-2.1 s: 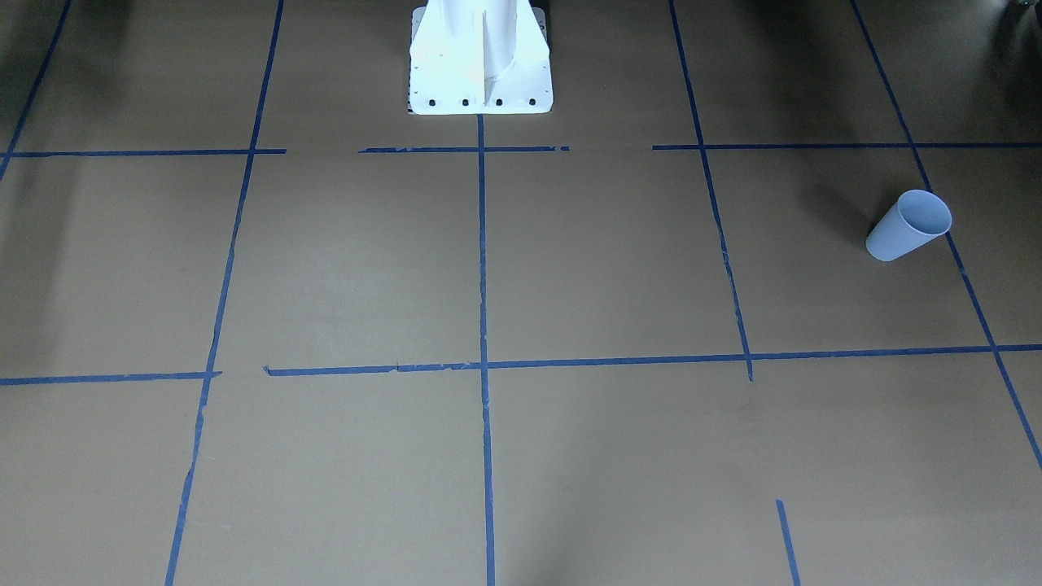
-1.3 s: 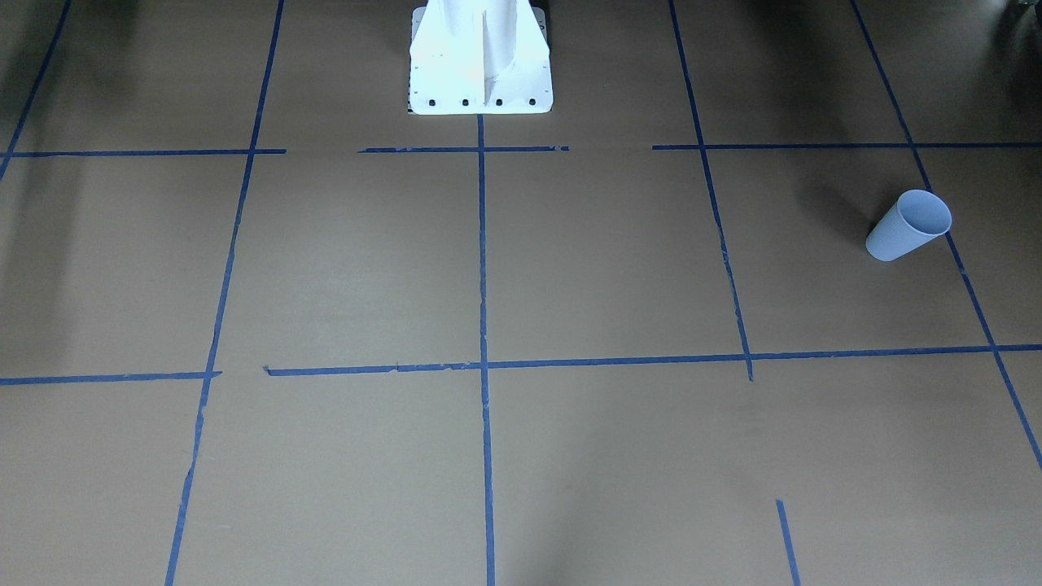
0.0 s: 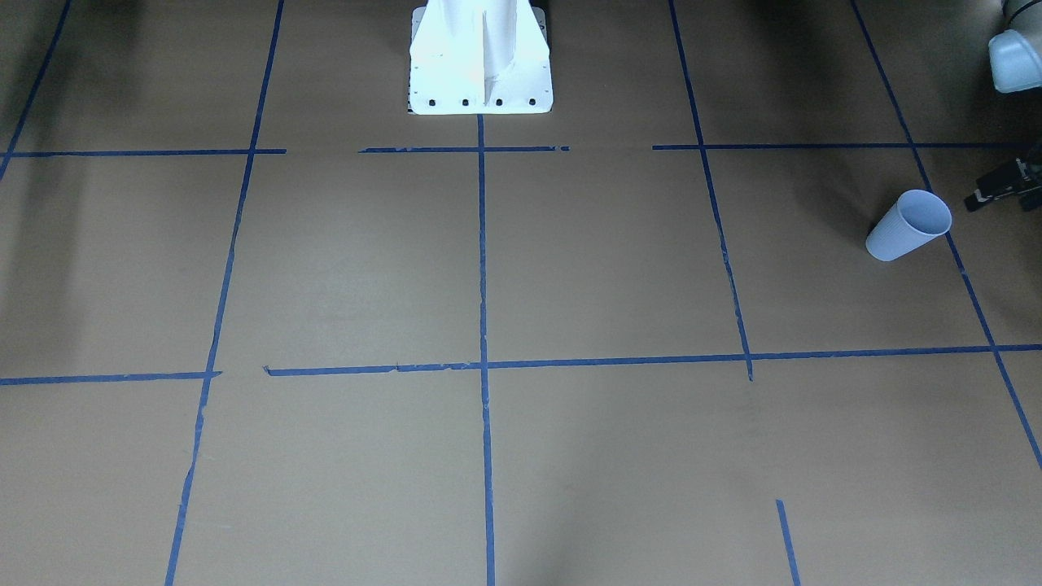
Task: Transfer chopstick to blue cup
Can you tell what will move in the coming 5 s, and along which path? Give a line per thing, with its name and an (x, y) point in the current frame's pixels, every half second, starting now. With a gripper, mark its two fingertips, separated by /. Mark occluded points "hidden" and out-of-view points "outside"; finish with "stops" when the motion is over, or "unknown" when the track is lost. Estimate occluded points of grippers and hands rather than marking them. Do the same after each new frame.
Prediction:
blue cup: (907, 225) (907, 225) (904, 225) (821, 229) (732, 235) (629, 247) (527, 258) (482, 266) stops
robot's left gripper: (1020, 210)/(968, 209) (971, 215)/(921, 214) (949, 219)/(927, 218) (868, 227)/(866, 226) (610, 222)/(608, 222) (514, 246)/(512, 246) (505, 249)/(503, 249) (511, 252)/(507, 253) (539, 236)/(492, 238) (606, 208)/(547, 208) (632, 207)/(575, 211)

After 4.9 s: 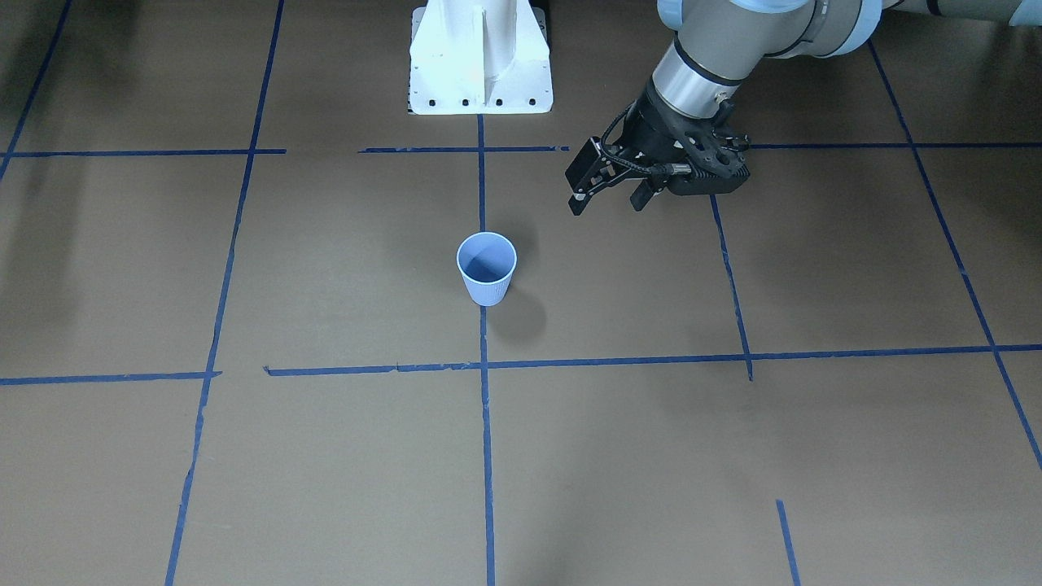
robot's left gripper: (631, 207)/(574, 211) (633, 205)/(577, 209) (633, 203)/(577, 208) (637, 202)/(582, 206) (638, 199)/(583, 203) (639, 199)/(584, 203) (641, 199)/(587, 204) (643, 200)/(588, 205) (651, 196)/(597, 201) (684, 203)/(631, 210) (702, 212)/(651, 221)
robot's right gripper: outside outside outside outside outside outside outside outside outside outside (161, 105)/(158, 103)

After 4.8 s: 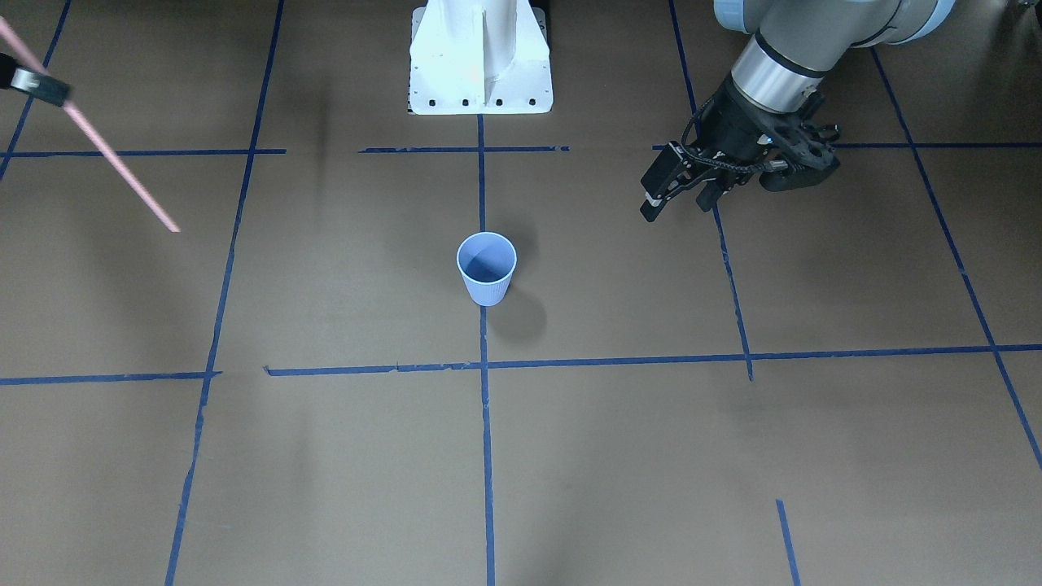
pink chopstick: (85, 122) (231, 150) (378, 177) (438, 193) (466, 206) (471, 218) (475, 226) stops
robot's left gripper: (697, 208)/(645, 217) (705, 216)/(654, 224) (705, 218)/(654, 226) (704, 219)/(654, 227) (704, 219)/(654, 227) (704, 219)/(654, 227) (704, 219)/(653, 227) (728, 219)/(676, 225) (846, 219)/(792, 218) (1005, 208)/(945, 200) outside
robot's right gripper: (66, 88)/(64, 87) (263, 126)/(259, 124) (388, 154)/(382, 153) (449, 182)/(443, 181) (464, 192)/(459, 191) (474, 207)/(469, 206) (490, 214)/(458, 208) (417, 220)/(361, 206) (167, 241)/(124, 232) outside outside

